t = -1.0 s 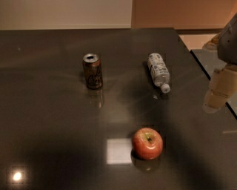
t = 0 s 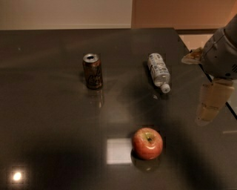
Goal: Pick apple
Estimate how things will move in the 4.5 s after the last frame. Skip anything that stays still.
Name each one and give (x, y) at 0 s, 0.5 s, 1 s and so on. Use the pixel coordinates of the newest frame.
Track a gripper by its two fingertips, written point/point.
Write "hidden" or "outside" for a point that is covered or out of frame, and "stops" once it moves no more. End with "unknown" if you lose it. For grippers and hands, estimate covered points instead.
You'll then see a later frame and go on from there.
red apple: (147, 144) (147, 144) (147, 144) (147, 144) (147, 144) (147, 144) (146, 143) (146, 138) (147, 125) (149, 112)
robot gripper: (182, 61)/(200, 124) (165, 78)/(192, 143) (149, 94)/(183, 160) (141, 102)/(177, 167) (136, 106)/(174, 171) (136, 118)/(164, 166) (137, 124)/(158, 161) (139, 121)/(156, 155) (141, 108)/(156, 142) (143, 94)/(157, 130)

